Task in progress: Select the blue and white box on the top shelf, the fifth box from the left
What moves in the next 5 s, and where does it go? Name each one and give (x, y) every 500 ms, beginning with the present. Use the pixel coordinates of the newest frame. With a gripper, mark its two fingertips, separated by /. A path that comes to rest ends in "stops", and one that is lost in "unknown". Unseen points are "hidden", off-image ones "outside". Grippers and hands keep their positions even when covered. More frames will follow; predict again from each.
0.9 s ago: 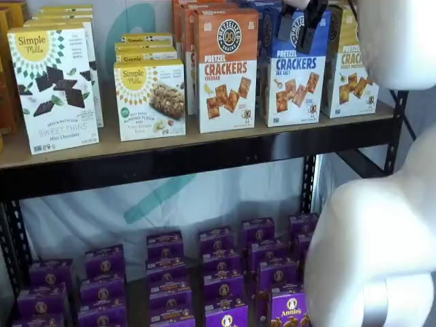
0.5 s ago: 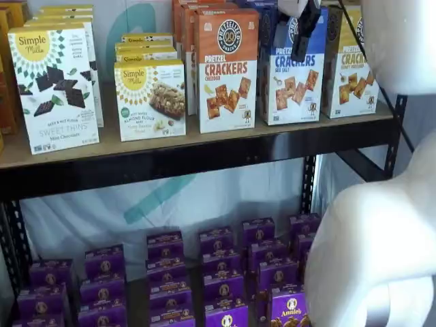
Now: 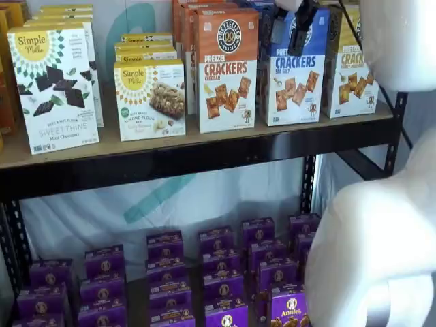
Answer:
robot gripper: (276, 42)/(294, 55) (274, 25)/(292, 37) (271, 11)/(289, 22) (269, 7)/(286, 18) (268, 11)/(284, 22) (269, 15)/(285, 27) (271, 20)/(286, 32) (277, 24)/(292, 36) (278, 27)/(291, 40) stops

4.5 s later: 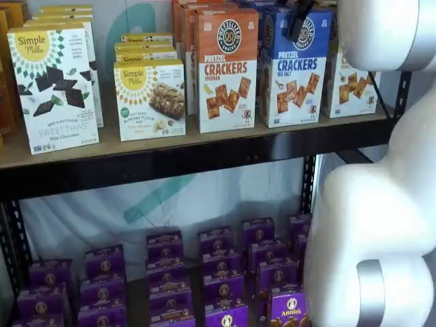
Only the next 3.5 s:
blue and white pretzel crackers box: (295, 67) (295, 67) (295, 67) (294, 67) (298, 68) (304, 70) (316, 81) (323, 104)
robot gripper: (279, 29)/(291, 41) (279, 29)/(290, 41) (278, 30)/(289, 41) (278, 30)/(287, 42) (282, 29)/(292, 40) (288, 31)/(298, 42) (300, 40)/(310, 52) (307, 62)/(317, 75)

